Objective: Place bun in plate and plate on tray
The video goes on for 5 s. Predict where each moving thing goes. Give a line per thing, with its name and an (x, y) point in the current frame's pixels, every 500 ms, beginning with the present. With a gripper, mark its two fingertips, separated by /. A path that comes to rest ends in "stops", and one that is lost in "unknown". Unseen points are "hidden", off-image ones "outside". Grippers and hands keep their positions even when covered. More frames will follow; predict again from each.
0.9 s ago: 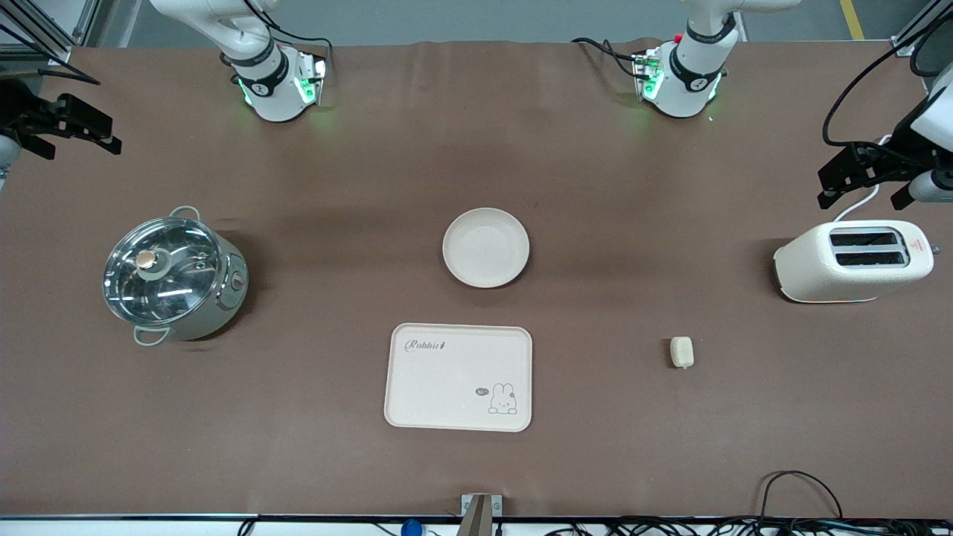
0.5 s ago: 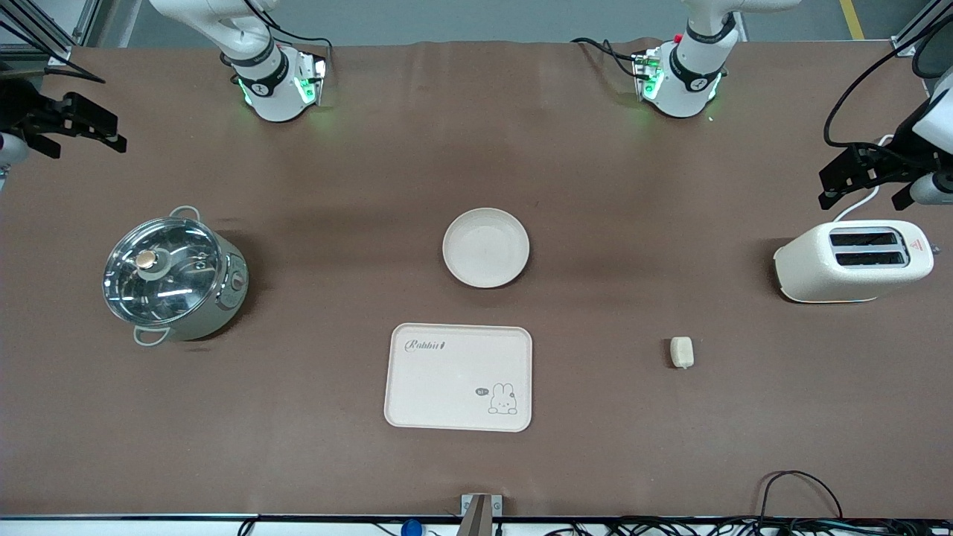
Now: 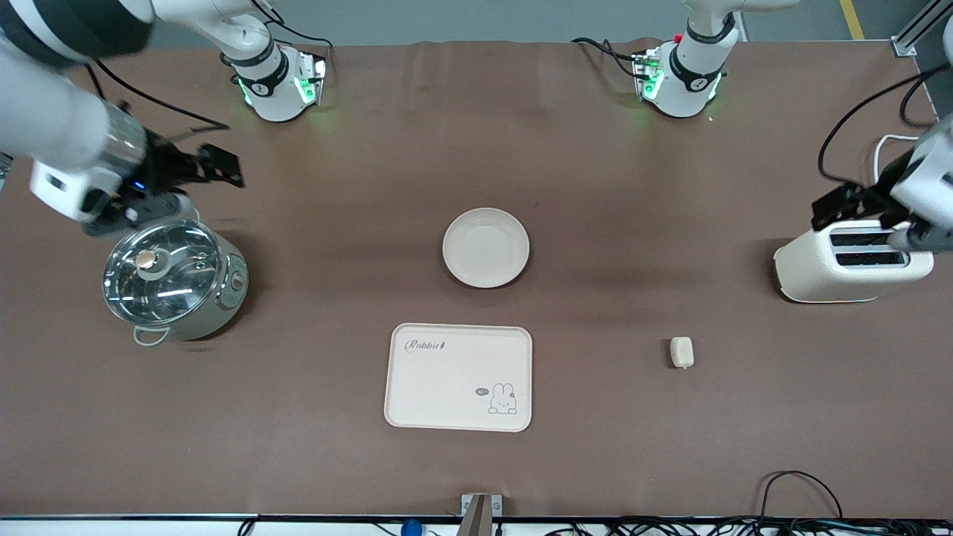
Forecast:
small white bun: (682, 351) (682, 351) (682, 351) (682, 351) (625, 327) (562, 300) (498, 269) (485, 263) (485, 269) stops
robot's left gripper: (816, 227)/(878, 225) (736, 326)/(784, 324) (675, 358)/(714, 355) (671, 359)/(694, 357) (673, 358)/(677, 358) (602, 329)/(605, 329) (509, 270)/(512, 269) (485, 257)/(506, 248) (480, 261)/(515, 245) (516, 276)/(555, 265) (673, 314)/(723, 314)
robot's right gripper: (188, 198)/(239, 182) (312, 239)/(354, 221) (391, 252)/(422, 239) (424, 260)/(451, 249) (427, 262)/(452, 252) (428, 262)/(452, 254) (429, 262)/(450, 255) (431, 260)/(451, 254) (433, 261)/(453, 254) (439, 261)/(457, 255) (448, 259)/(452, 257)

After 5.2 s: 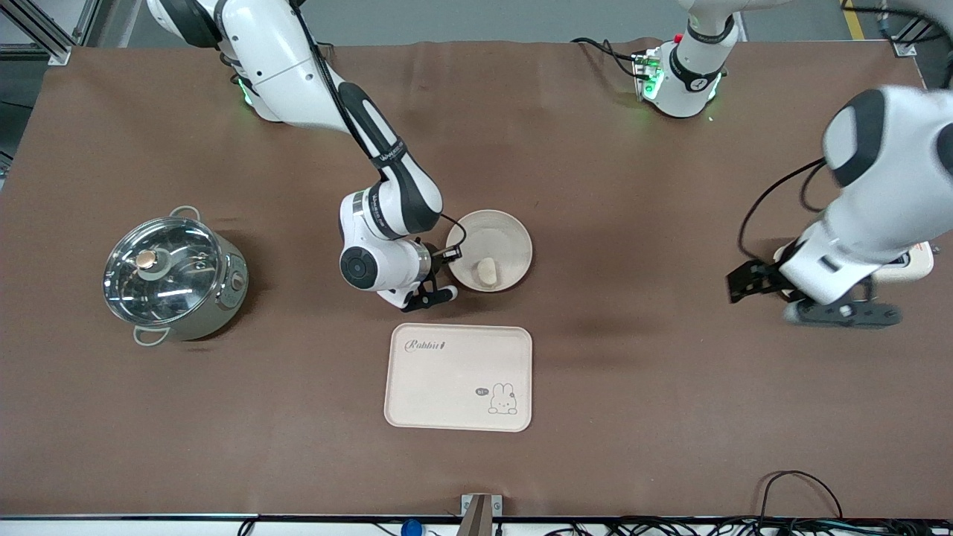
small white bun: (487, 271) (471, 293) (452, 340) (447, 376) (450, 397) stops
round white plate: (490, 250) (475, 270) (461, 316) (458, 352) (462, 375) stops
robot's left gripper: (734, 298)/(788, 300) (801, 231)/(867, 232) (793, 203)/(858, 205) (805, 209)/(871, 210) stops
robot's right gripper: (450, 257)/(452, 257) (432, 269)/(434, 269) (417, 312)/(419, 312) (413, 359)/(416, 359) (421, 367)/(423, 367) (415, 369)/(427, 369) (314, 374)/(359, 366) (169, 331)/(225, 318) (50, 223)/(114, 216) (31, 174)/(95, 169) (41, 176)/(103, 171)

